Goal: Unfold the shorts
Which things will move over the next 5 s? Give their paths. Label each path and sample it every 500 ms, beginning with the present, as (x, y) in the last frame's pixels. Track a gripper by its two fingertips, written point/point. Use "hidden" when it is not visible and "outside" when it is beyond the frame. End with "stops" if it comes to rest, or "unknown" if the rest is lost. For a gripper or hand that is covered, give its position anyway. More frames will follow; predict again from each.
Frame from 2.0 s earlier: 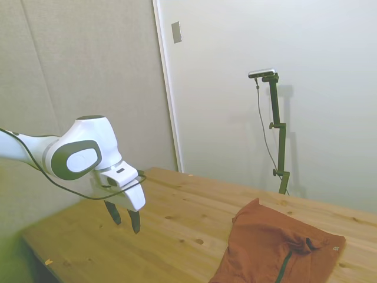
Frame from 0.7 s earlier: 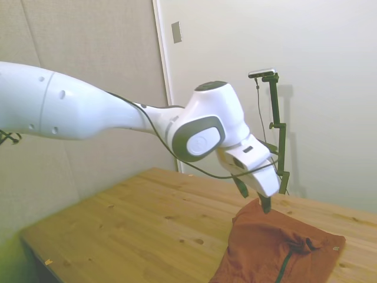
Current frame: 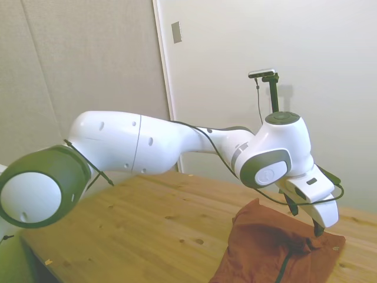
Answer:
rust-brown shorts: (274, 250) (274, 250) (274, 250) (274, 250) (274, 250) (274, 249) (274, 247) (269, 244) (263, 244) (258, 245) (258, 246)
gripper: (319, 235)/(298, 215) (315, 243)/(296, 223) (317, 254)/(298, 232) (312, 253)/(296, 234) (305, 246)/(298, 239) (301, 238)/(300, 238) (280, 216)/(280, 216) (232, 189)/(232, 189) (199, 185)/(199, 185) (192, 194)/(192, 194) (186, 185)/(181, 184)

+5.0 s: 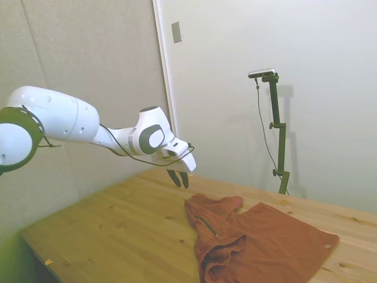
rust-brown shorts: (258, 246) (258, 246) (258, 246) (258, 246) (258, 246) (258, 246) (258, 246) (257, 245) (245, 245) (217, 246) (205, 247)
gripper: (186, 185)/(181, 184) (214, 203)/(202, 200) (242, 230)/(218, 224) (251, 237)/(227, 231) (251, 242)/(227, 236) (248, 243)/(230, 238) (241, 240)/(235, 238) (231, 232)/(231, 232) (187, 225)/(187, 225) (147, 235)/(147, 235) (135, 238)/(135, 238)

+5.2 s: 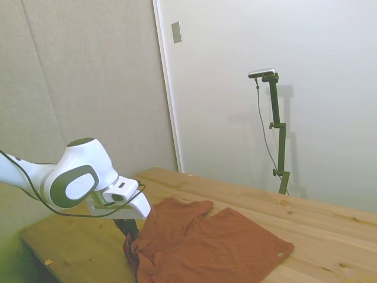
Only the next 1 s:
gripper: (134, 237)/(134, 237) (129, 232)/(120, 232) (123, 219)/(105, 219)

